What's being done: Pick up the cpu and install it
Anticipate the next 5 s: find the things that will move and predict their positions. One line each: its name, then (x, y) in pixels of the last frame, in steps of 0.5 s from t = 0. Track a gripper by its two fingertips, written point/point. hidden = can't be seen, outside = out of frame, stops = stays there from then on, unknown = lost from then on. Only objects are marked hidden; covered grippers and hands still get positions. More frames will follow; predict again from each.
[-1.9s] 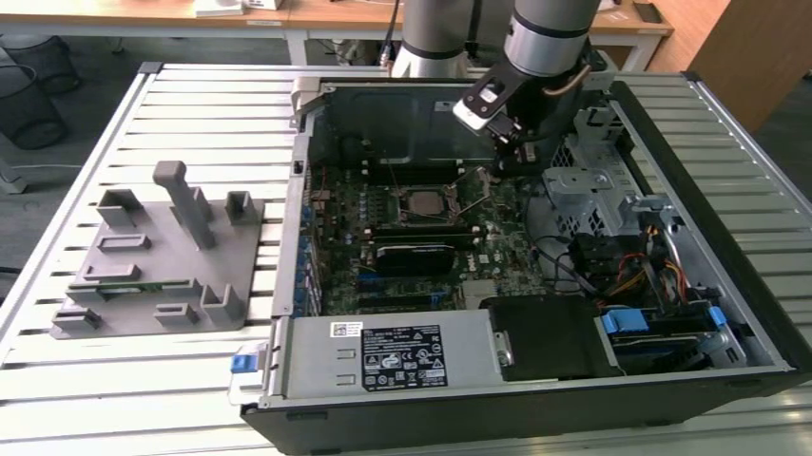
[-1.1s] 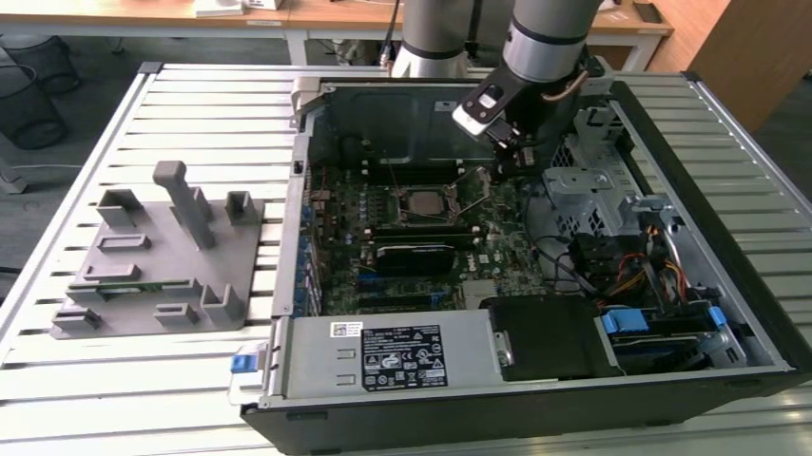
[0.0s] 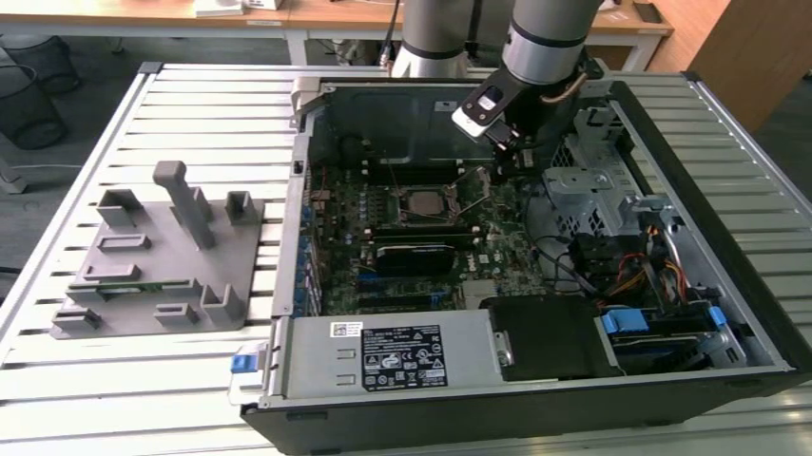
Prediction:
gripper: (497, 187)/(497, 187) (496, 187)/(496, 187) (494, 187)/(494, 187) (493, 186)/(493, 186) (491, 185)/(491, 185) (489, 185)/(488, 185) (485, 185)/(485, 185) (482, 185)/(482, 185) (479, 185)/(479, 185) (476, 185)/(475, 185) (471, 185)/(471, 185)

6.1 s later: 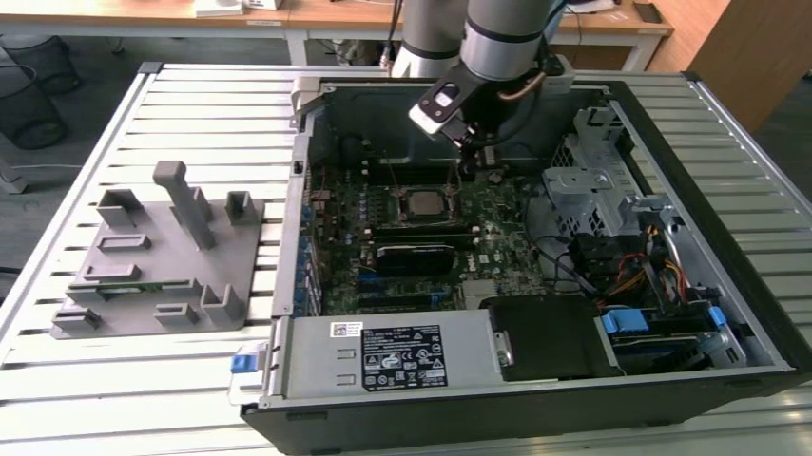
metal CPU socket retention frame: (452, 185) (446, 189) (440, 193) (434, 197) (428, 201) stops
gripper: (465, 186)/(465, 186) (462, 186)/(462, 186) (460, 187)/(460, 186) (457, 187)/(456, 187) (453, 188)/(453, 188) (449, 189)/(449, 188) (446, 191)/(446, 191) (443, 193)/(443, 193) (440, 195)/(440, 195) (436, 196)/(436, 195) (432, 197)/(432, 197)

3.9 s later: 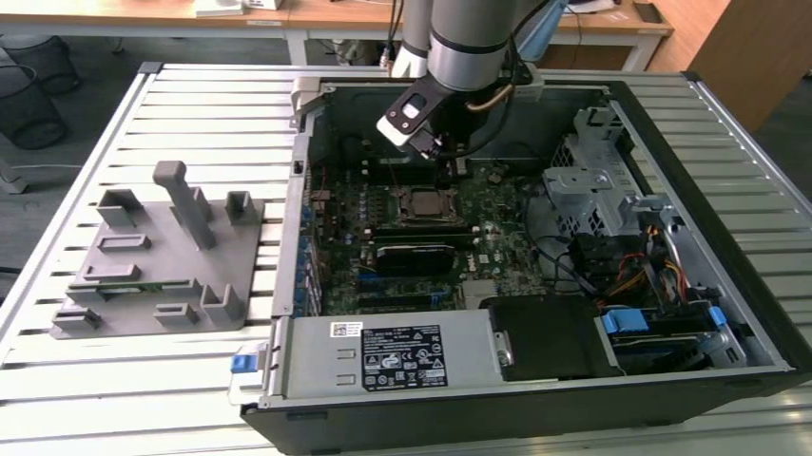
gripper: (440, 195)/(440, 194) (437, 196)/(437, 195) (433, 197)/(433, 196) (429, 198)/(428, 198) (425, 199)/(425, 199) (423, 201)/(423, 200) (420, 202)/(420, 202) (417, 204)/(417, 204) stops

